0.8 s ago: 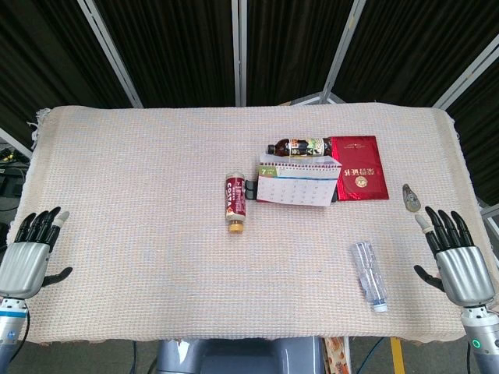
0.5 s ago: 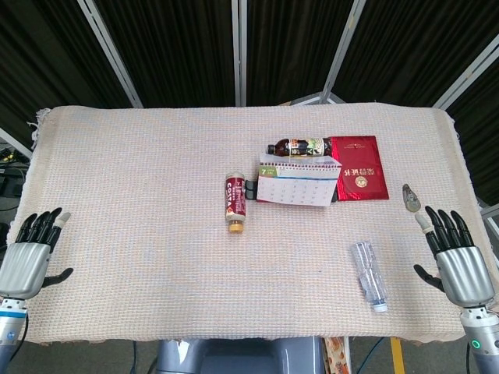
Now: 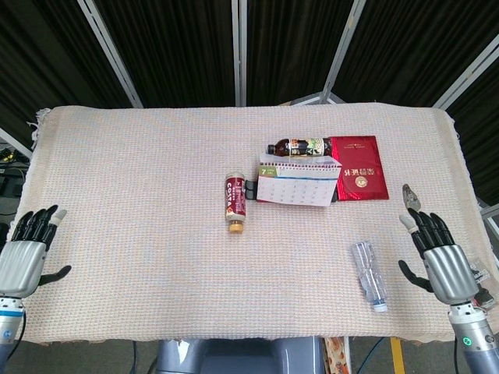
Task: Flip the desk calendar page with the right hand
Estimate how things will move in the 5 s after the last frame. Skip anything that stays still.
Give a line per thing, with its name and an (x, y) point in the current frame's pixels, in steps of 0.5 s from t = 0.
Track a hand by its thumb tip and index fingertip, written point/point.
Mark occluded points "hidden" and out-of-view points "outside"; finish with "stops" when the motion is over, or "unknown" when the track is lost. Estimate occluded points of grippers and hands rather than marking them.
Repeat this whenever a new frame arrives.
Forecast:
white spiral desk calendar: (298, 182) (298, 182) (298, 182) (298, 182) (298, 182) (298, 180) (293, 179) (287, 177) (286, 171) (289, 163) (290, 169)
left robot hand: (70, 267)/(65, 210) (69, 263)/(60, 206) (67, 260)/(57, 203) (70, 262)/(60, 204) (71, 262)/(62, 204) stops
right robot hand: (400, 261)/(402, 217) (345, 245)/(349, 204) (324, 255)/(319, 206) (313, 255)/(309, 210) (315, 250)/(312, 207) (314, 241)/(312, 200) (305, 233)/(302, 193) (292, 226)/(285, 183) (295, 204)/(288, 162) (302, 177)/(298, 144) (302, 174)/(302, 140)

